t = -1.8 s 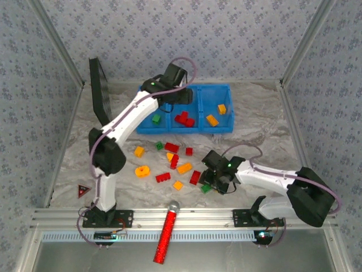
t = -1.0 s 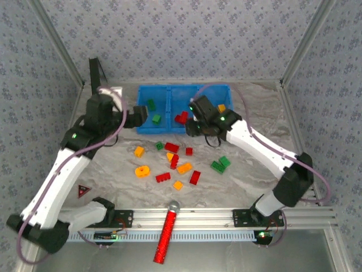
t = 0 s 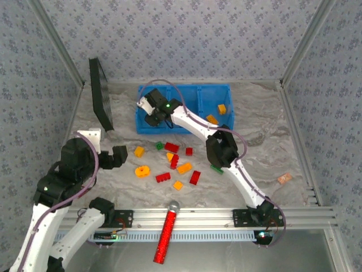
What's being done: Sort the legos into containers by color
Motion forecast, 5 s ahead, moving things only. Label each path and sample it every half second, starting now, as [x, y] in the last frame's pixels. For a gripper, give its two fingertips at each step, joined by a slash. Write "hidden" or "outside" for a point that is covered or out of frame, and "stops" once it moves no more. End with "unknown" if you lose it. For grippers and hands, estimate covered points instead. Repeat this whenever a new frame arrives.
long narrow red brick: [163, 177] [163, 177] [163, 177] [163, 177] [163, 177] [163, 177] hidden hidden hidden [189, 114] hidden
robot's left gripper: [101, 147]/[124, 147] [109, 153]/[130, 152] [136, 161]/[153, 168] [154, 159]/[163, 170] [160, 169]/[166, 179] [163, 175]/[167, 182] [163, 174]/[167, 182] [162, 178]/[165, 184] [165, 153]/[168, 158] [180, 118]/[184, 121] [183, 112]/[188, 114]
robot's right gripper: [150, 120]/[153, 116] [151, 122]/[155, 116] [149, 120]/[154, 112] [161, 105]/[170, 95] [186, 116]/[198, 110] [200, 141]/[212, 139] [205, 145]/[217, 144] [204, 146]/[216, 145] [201, 154]/[212, 153] [192, 161]/[203, 157] [183, 167]/[197, 164]

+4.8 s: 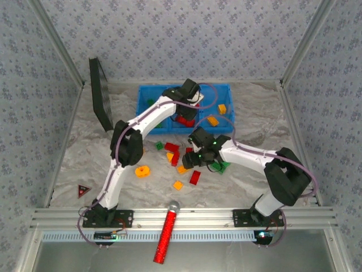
long orange brick: [184, 168] [184, 168] [184, 168] hidden [194, 163] [195, 164] hidden hidden hidden hidden hidden
rectangular red brick: [184, 117] hidden hidden hidden [182, 109] stops
robot's left gripper: [186, 113]/[190, 115] [183, 114]/[187, 117] [182, 113]/[189, 117] [182, 113]/[190, 118] [183, 93]/[193, 99] [177, 100]/[189, 107] [171, 99]/[184, 106] [170, 102]/[184, 109] [158, 118]/[173, 125] [163, 160]/[176, 167] [154, 160]/[169, 167]
robot's right gripper: [186, 164]/[199, 161] [180, 169]/[194, 165] [181, 169]/[194, 165] [188, 166]/[195, 164] [204, 144]/[213, 143] [191, 159]/[205, 155] [190, 167]/[201, 162] [195, 165]/[201, 162] [210, 134]/[216, 132] [217, 112]/[223, 110] [214, 111]/[220, 110]

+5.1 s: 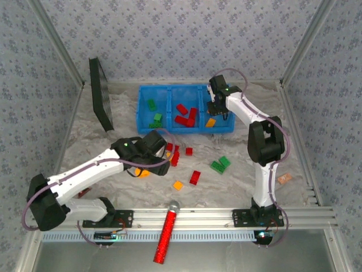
robot's left gripper: [149, 161]/[164, 167] [134, 165]/[149, 169] [136, 167]/[151, 171] [141, 172]/[152, 175] [153, 165]/[162, 168] [195, 109]/[204, 113] [211, 109]/[219, 112] [214, 110]/[222, 113] [218, 120]/[226, 123] [218, 123]/[228, 127] [217, 123]/[228, 127]
robot's right gripper: [214, 111]/[220, 110] [212, 106]/[221, 104] [211, 109]/[221, 106] [211, 111]/[221, 108] [214, 112]/[224, 109] [231, 137]/[243, 138] [226, 149]/[238, 152] [223, 154]/[235, 156] [222, 154]/[234, 157] [221, 156]/[233, 158] [220, 160]/[232, 161]

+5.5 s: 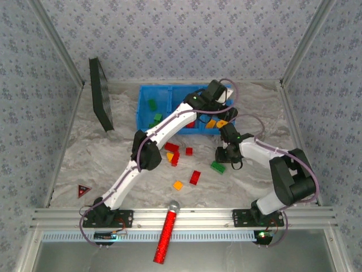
robot's left gripper: [223, 112]/[234, 116] [219, 100]/[232, 105] [148, 90]/[164, 93] [112, 125]/[131, 125] [117, 153]/[134, 147] [131, 156]/[147, 150] [141, 151]/[158, 146] [150, 144]/[165, 138] [152, 147]/[165, 141] [155, 150]/[163, 145] [154, 154]/[159, 152]
robot's right gripper: [220, 159]/[228, 159] [220, 154]/[226, 154] [198, 118]/[205, 117] [156, 114]/[162, 110] [154, 122]/[159, 117] [153, 124]/[160, 117] [154, 105]/[165, 95] [189, 113]/[202, 104] [211, 124]/[225, 119] [213, 123]/[228, 119] [215, 135]/[229, 131]

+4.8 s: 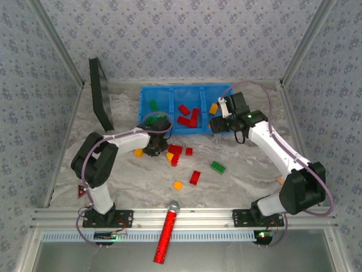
robot's left gripper: [156, 152]/[161, 149] [154, 139]/[160, 137] [153, 117]/[158, 115] [155, 120]/[161, 118] [152, 121]/[163, 116] [151, 115]/[162, 110] [148, 112]/[161, 107] [145, 112]/[157, 108] [126, 120]/[142, 117] [109, 147]/[127, 143] [111, 161]/[129, 157]
robot's right gripper: [214, 125]/[229, 121] [213, 155]/[227, 152] [211, 165]/[226, 163] [211, 172]/[225, 170] [213, 172]/[228, 170] [211, 170]/[227, 167] [211, 172]/[225, 169] [216, 168]/[220, 167] [193, 125]/[198, 123] [156, 115]/[160, 112] [153, 125]/[156, 121]

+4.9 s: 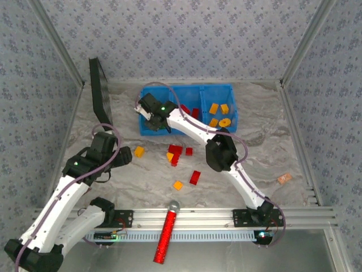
square orange brick: [139, 151] [139, 151] hidden [139, 151] hidden hidden hidden hidden hidden hidden [225, 120]
robot's left gripper: [109, 158]/[127, 153] [117, 164]/[134, 160] [123, 158]/[139, 155] [132, 150]/[146, 150] [140, 153]/[146, 153] [166, 140]/[172, 142] [205, 111]/[211, 114] [218, 115]/[224, 117] [220, 119]/[227, 121] [218, 114]/[229, 118] [209, 80]/[223, 85]
robot's right gripper: [152, 124]/[155, 120] [153, 125]/[158, 119] [155, 122]/[161, 115] [179, 115]/[188, 109] [206, 140]/[217, 137] [221, 162]/[232, 161] [221, 170]/[232, 172] [219, 171]/[231, 174] [218, 170]/[230, 174] [210, 168]/[223, 171] [193, 170]/[208, 171]

